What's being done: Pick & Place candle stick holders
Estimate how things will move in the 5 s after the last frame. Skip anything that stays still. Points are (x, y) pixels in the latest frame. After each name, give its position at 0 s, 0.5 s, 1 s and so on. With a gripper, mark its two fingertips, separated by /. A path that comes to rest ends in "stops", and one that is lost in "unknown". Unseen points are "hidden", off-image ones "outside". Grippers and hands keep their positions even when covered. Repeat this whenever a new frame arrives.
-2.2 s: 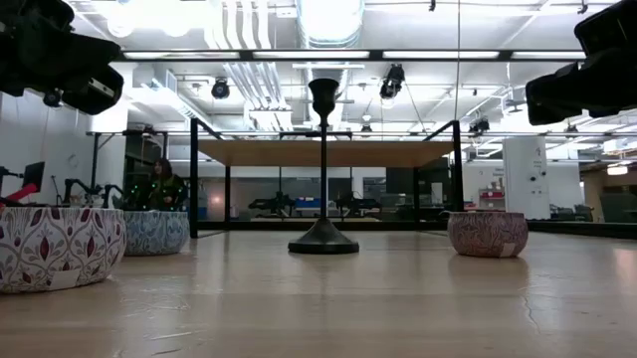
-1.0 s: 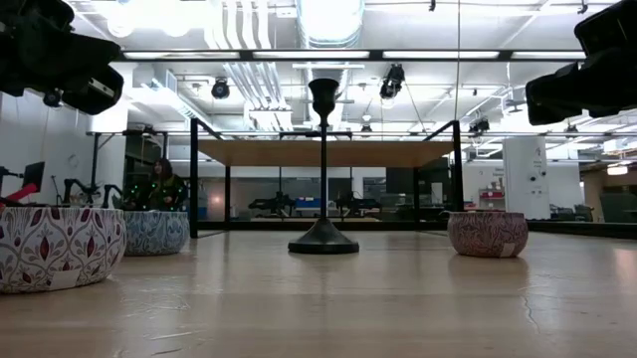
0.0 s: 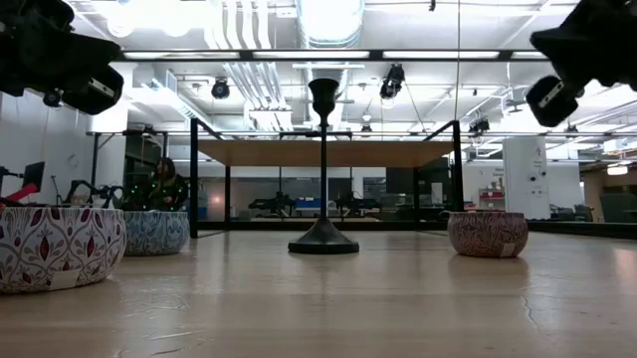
robot's right gripper: (530, 39)/(530, 39) (492, 59)/(492, 59) outside outside outside outside/(634, 10) outside outside outside outside outside

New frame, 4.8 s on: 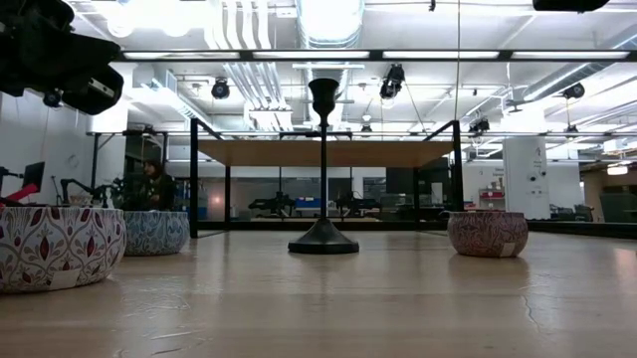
black candlestick holder: hidden (635, 261) (635, 261) (635, 261) (635, 243) (630, 153) (565, 104) (461, 83) (429, 80) (421, 85) (424, 100)
robot's right gripper: outside outside outside outside outside outside outside/(538, 0) (456, 2)/(455, 19) (430, 14)/(434, 27) (426, 40)/(434, 47) (421, 55)/(431, 61)

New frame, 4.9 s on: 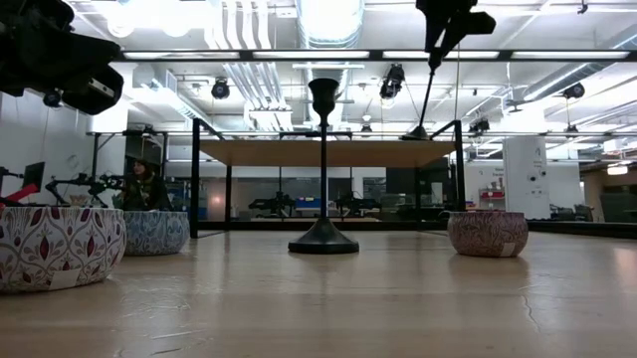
black candlestick holder: (427, 97) (411, 109) (405, 112) (406, 114) stops
robot's right gripper: (427, 54)/(436, 60) (405, 69)/(415, 74) (403, 75)/(412, 79) (400, 75)/(411, 80) (399, 74)/(410, 80) (400, 59)/(411, 68) (393, 18)/(401, 33) outside (388, 3)/(383, 43) (347, 99)/(355, 125) (325, 121)/(338, 140)

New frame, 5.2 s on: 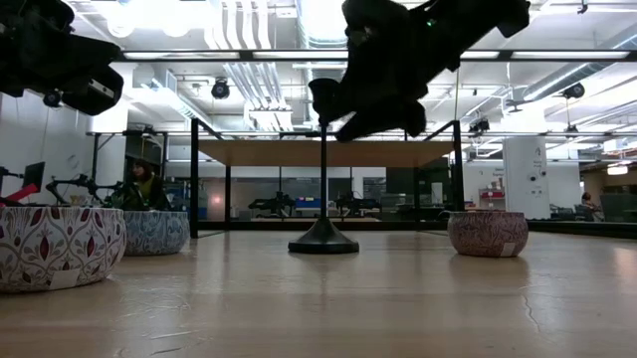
black candlestick holder: (323, 166) (322, 164) (320, 162) (327, 112) (359, 60) (390, 71) (399, 99) (406, 102) stops
robot's right gripper: (322, 119)/(335, 136) (306, 122)/(318, 137) (303, 117)/(309, 125) (307, 72)/(309, 77) (352, 16)/(354, 19) (384, 56)/(386, 57) (391, 85)/(393, 86) (394, 90)/(399, 91) (397, 94)/(409, 98) (396, 92)/(411, 100) (399, 71)/(407, 87)

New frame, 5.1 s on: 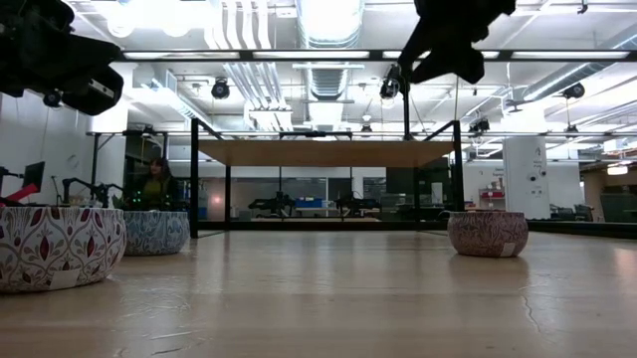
blue patterned bowl: (150, 233) (150, 233) (150, 233) (150, 233) (150, 233) (150, 233) (150, 233) (150, 233) (150, 233) (150, 233) (157, 222)
robot's left gripper: (109, 56)/(109, 55) (109, 56)/(109, 55) (115, 26)/(115, 26) outside outside (139, 89)/(143, 72) (145, 170)/(154, 162) (155, 210)/(163, 206) (156, 214)/(161, 212) (159, 214)/(162, 213) (160, 219)/(162, 218)
robot's right gripper: (401, 62)/(408, 81) (432, 65)/(433, 89) (432, 88)/(434, 107) (385, 59)/(389, 74) (386, 65)/(386, 65) (390, 72)/(390, 72) stops

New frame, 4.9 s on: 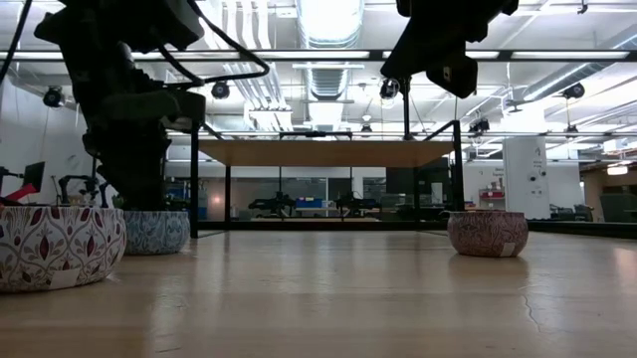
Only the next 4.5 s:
blue patterned bowl: (150, 233) (184, 177) (217, 121) (251, 66) (247, 106) (244, 139) stops
robot's left gripper: (158, 219)/(161, 219) (170, 212)/(170, 212) (215, 108)/(215, 108) (241, 72)/(241, 72) (234, 118)/(234, 118) (236, 134)/(236, 134) (234, 134)/(237, 133) (188, 50)/(190, 46) outside outside

